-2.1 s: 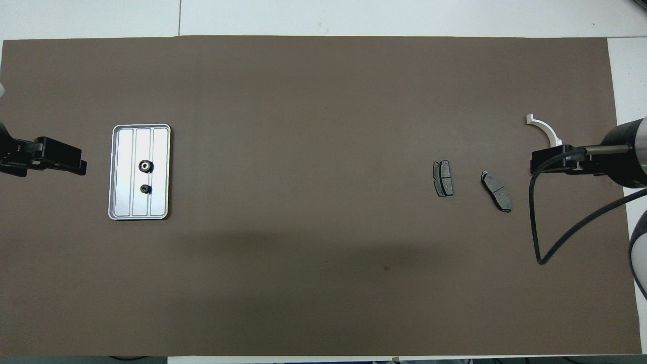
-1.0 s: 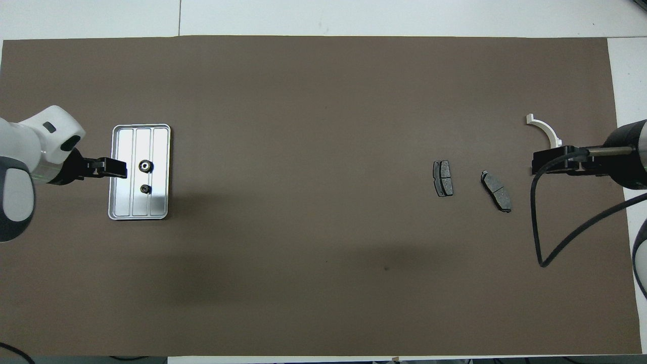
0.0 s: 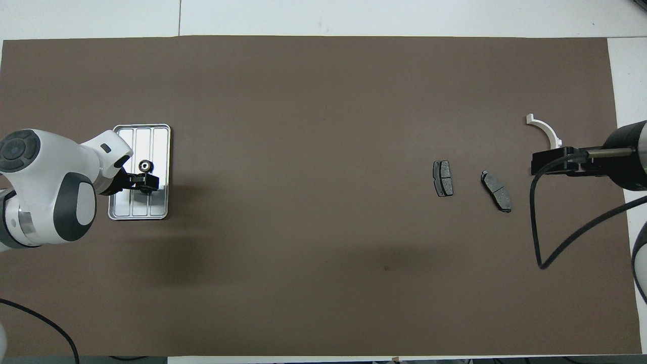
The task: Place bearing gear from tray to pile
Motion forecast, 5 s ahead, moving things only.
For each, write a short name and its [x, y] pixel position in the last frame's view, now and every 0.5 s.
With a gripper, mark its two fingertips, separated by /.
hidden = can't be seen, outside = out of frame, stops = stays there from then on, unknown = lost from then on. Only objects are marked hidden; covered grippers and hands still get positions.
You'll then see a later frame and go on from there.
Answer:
small black bearing gear: [146, 189] [146, 189] [146, 189] [134, 167] hidden hidden hidden hidden [304, 183] hidden hidden
robot's left gripper: [153, 185]/[120, 186] [153, 187]/[124, 188] [148, 191]/[133, 191] [137, 175]/[128, 176] [233, 148]/[223, 152] [309, 176]/[302, 180] [308, 181]/[301, 185] [311, 182]/[303, 187] [245, 138]/[205, 154] [134, 138]/[96, 146] [148, 156]/[114, 159]
robot's right gripper: [596, 169]/[536, 168] [609, 168]/[550, 165] [600, 167]/[542, 164] [605, 163]/[546, 160] [607, 163]/[548, 159] [602, 167]/[544, 164] [538, 164]/[487, 161] [480, 154]/[436, 147] [429, 152]/[391, 143] [361, 168]/[326, 153] [331, 174]/[301, 156]

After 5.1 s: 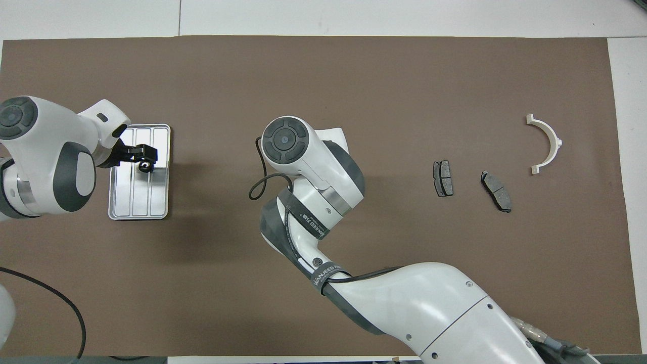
larger black bearing gear with silver centre: [146, 166] [146, 166] [147, 164] [111, 140] [99, 128] [186, 138] hidden hidden hidden hidden hidden
robot's left gripper: [151, 158]/[117, 160] [156, 166]/[125, 168] [152, 167]/[139, 168] [117, 140]/[103, 142] [103, 127]/[88, 130] [168, 132]/[153, 137] [298, 175]/[284, 181] [310, 193]/[297, 199] [317, 198]/[305, 203] stops
robot's right gripper: [328, 174]/[297, 157] [313, 184]/[285, 169] [315, 185]/[291, 172] [309, 177]/[302, 173] [322, 174]/[315, 170] [441, 124]/[432, 123] [505, 104]/[496, 106] [496, 110]/[488, 111] [490, 107]/[483, 109] [500, 108]/[477, 113] [529, 106]/[489, 115]

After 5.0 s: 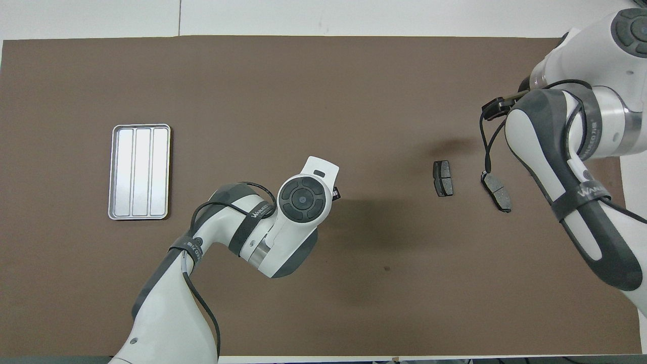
robot's left gripper: [318, 200]/[306, 206] [283, 153]/[244, 170] [84, 107]/[30, 120] [47, 144]/outside [71, 167]/[16, 171] [77, 176]/[23, 179] [84, 177]/[31, 181] stops
robot's right gripper: [529, 106]/[489, 116] [489, 131]/[443, 132] [371, 178]/[331, 162] [329, 195]/[295, 180] [328, 197]/[297, 183] [327, 203]/[296, 189] [319, 201]/[303, 194] [323, 200]/[311, 195] [413, 138]/[398, 136] [467, 120]/[454, 121] [466, 118]/[454, 119]

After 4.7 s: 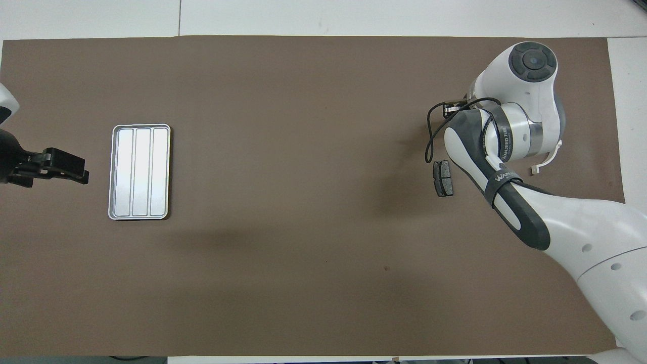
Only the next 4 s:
robot's right gripper: [468, 119]/[454, 120] [466, 118]/[453, 119] [479, 115]/[444, 117] [489, 107]/[452, 109] [511, 105]/[470, 106] [583, 137]/[526, 135] [609, 185]/[545, 183] [604, 185]/[541, 184] [602, 185]/[539, 184]

